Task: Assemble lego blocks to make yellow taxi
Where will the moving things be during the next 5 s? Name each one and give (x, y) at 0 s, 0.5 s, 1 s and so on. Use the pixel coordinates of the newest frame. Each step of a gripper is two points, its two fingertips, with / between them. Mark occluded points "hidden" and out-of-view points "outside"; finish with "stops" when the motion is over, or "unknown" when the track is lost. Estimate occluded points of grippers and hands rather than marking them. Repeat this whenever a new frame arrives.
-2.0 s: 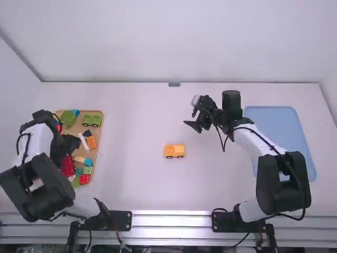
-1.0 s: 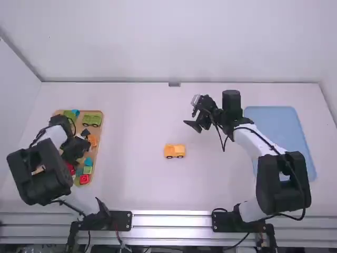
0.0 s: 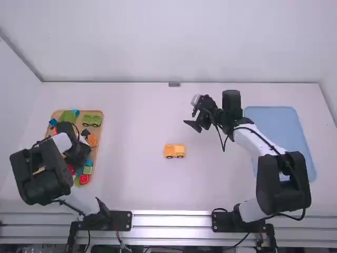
small yellow lego brick: hidden hidden hidden hidden (137, 115) (150, 118) hidden hidden hidden hidden hidden
robot's left gripper: (81, 165)/(87, 157) (81, 162)/(85, 157) (70, 150)/(73, 146) (102, 117)/(106, 115) (138, 115)/(142, 117) (152, 121)/(155, 124) (156, 119)/(159, 122) (161, 120)/(164, 123) (162, 123)/(165, 126) (166, 124)/(169, 127) (166, 122)/(168, 125)
robot's right gripper: (184, 121)/(193, 101) (184, 121)/(193, 101) (184, 120)/(193, 101) (171, 109)/(182, 90) (167, 108)/(178, 96) (168, 112)/(169, 104) (166, 119)/(169, 114) (165, 122)/(169, 117) (163, 124)/(167, 119) stops

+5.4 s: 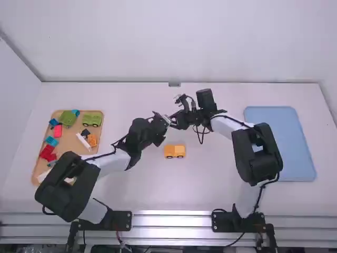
small yellow lego brick: (168, 122) (165, 122) (172, 118) (167, 126) (165, 128) (164, 128) (163, 128) (164, 121) (164, 111) (165, 108) (165, 109)
robot's left gripper: (165, 122)/(168, 125) (156, 117)/(173, 129) (152, 113)/(162, 128) (161, 121)/(166, 139) (164, 124)/(168, 141) (164, 125)/(167, 137) (165, 129)/(167, 134) (165, 117)/(167, 124) (166, 107)/(168, 113) (167, 107)/(169, 113) (164, 99)/(171, 120)
robot's right gripper: (164, 122)/(166, 120) (166, 120)/(168, 118) (171, 117)/(173, 113) (167, 127)/(167, 122) (168, 129)/(167, 123) (164, 132)/(163, 126) (164, 131)/(163, 125) (167, 120)/(165, 108) (164, 117)/(162, 105) (164, 111)/(163, 105) (165, 110)/(163, 104)

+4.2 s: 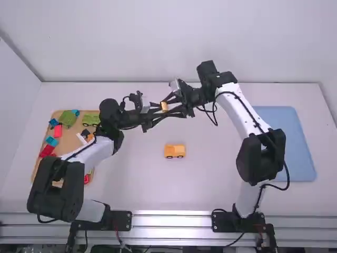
small yellow lego brick: (164, 108) (165, 108) (170, 96) hidden hidden hidden hidden (150, 151) stops
robot's left gripper: (166, 107)/(168, 113) (167, 107)/(169, 113) (162, 102)/(171, 120) (156, 105)/(168, 120) (136, 100)/(155, 109) (102, 102)/(128, 106) (73, 131)/(102, 127) (66, 135)/(95, 128) stops
robot's right gripper: (164, 114)/(162, 105) (164, 111)/(163, 105) (170, 100)/(169, 93) (177, 83)/(181, 79) (183, 116)/(188, 113) (167, 123)/(171, 118) (148, 138)/(149, 132) (145, 149)/(145, 144) (149, 153)/(149, 148) (150, 158)/(152, 139) (144, 134)/(149, 115)

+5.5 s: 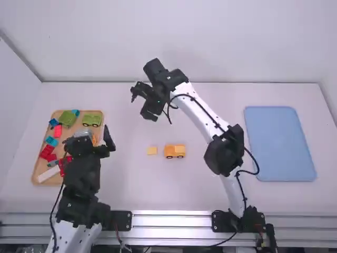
small yellow lego brick: (152, 151) (152, 151) (152, 151) (152, 151) (152, 151) (152, 151) (152, 151) (152, 151) (152, 150) (156, 148) (161, 146)
robot's left gripper: (79, 130)/(106, 126) (105, 117)/(129, 120) (140, 122)/(152, 140) (158, 138)/(159, 159) (148, 136)/(150, 155) (151, 140)/(152, 157) (151, 144)/(152, 155) (152, 145)/(153, 156) (154, 148)/(154, 154) (154, 143)/(155, 149) (166, 145)/(166, 151)
robot's right gripper: (146, 116)/(154, 97) (159, 111)/(173, 93) (175, 130)/(188, 113) (175, 133)/(187, 115) (182, 148)/(187, 128) (182, 151)/(185, 129) (180, 152)/(183, 130) (180, 152)/(182, 130) (180, 152)/(182, 130) (182, 150)/(186, 129) (181, 156)/(183, 136)

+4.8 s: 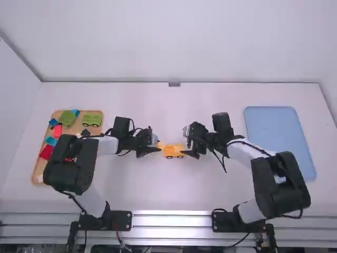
small yellow lego brick: (158, 146) (166, 145) (167, 148) (168, 148) (168, 148) (169, 148) (170, 151) stops
robot's left gripper: (161, 143)/(161, 149) (168, 143)/(168, 149) (168, 145)/(169, 151) (170, 145)/(170, 151) (170, 145)/(170, 151) (171, 147)/(171, 152) (172, 149)/(172, 154) stops
robot's right gripper: (181, 151)/(184, 131) (180, 160)/(180, 141) (175, 161)/(175, 141) (175, 160)/(176, 142) (175, 158)/(175, 144) (175, 157)/(174, 147) stops

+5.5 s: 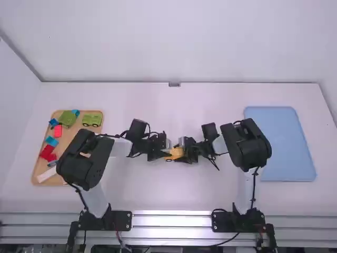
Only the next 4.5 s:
robot's left gripper: (171, 149)/(171, 155) (171, 149)/(172, 157) (172, 147)/(172, 159) (172, 146)/(172, 147) (172, 151)/(172, 151) (172, 153)/(172, 153) (167, 126)/(169, 140) (151, 110)/(161, 128) (149, 111)/(160, 128) (128, 115)/(147, 123)
robot's right gripper: (174, 159)/(174, 148) (174, 159)/(173, 148) (174, 159)/(173, 148) (174, 159)/(173, 148) (174, 159)/(173, 148) (174, 159)/(173, 148) (174, 157)/(173, 146) (174, 154)/(174, 143) (181, 157)/(182, 139) (189, 140)/(195, 120)

